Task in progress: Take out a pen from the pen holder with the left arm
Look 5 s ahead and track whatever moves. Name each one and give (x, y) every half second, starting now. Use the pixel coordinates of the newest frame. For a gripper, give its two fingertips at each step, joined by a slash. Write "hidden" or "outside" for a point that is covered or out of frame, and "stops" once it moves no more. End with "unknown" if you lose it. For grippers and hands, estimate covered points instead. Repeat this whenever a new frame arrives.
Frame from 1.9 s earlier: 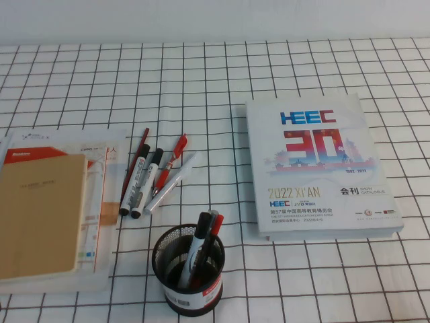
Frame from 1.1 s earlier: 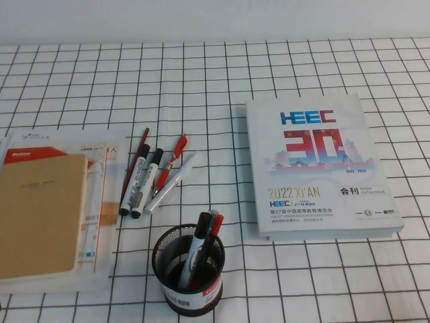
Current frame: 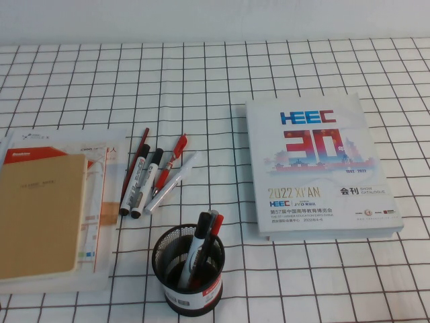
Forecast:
black robot gripper: outside outside outside outside outside (77, 250)/(79, 201) (146, 264)/(156, 208) (179, 281)/(184, 228) (186, 283)/(181, 247) (191, 274)/(196, 236) (196, 269)/(205, 230)

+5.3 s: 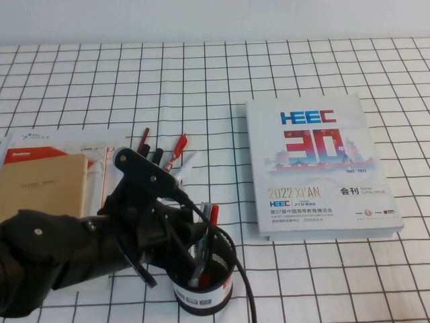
white marker with black cap: (186, 246) (190, 232) (189, 179) (182, 113) (153, 139) (159, 171) (175, 183) (187, 190) stops
black robot gripper: (199, 270)/(205, 229) (195, 260)/(206, 214) (194, 212)/(206, 153) (193, 134)/(203, 83) (176, 118)/(188, 97) (182, 140)/(203, 126) (197, 156)/(219, 145) (211, 166)/(232, 158) (212, 166)/(232, 158) (213, 167)/(232, 159) (212, 151)/(234, 143)

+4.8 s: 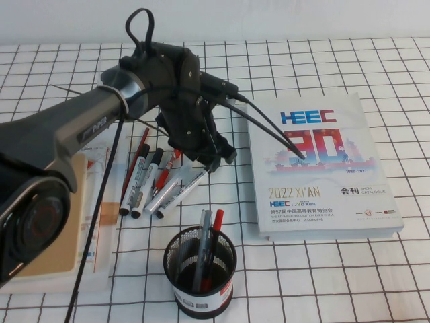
black robot gripper: (213, 168)/(232, 159) (204, 127)/(225, 119) (181, 87)/(189, 79) (135, 128)/(135, 118) (74, 222)/(69, 210) (42, 243)/(35, 232) outside outside outside outside outside

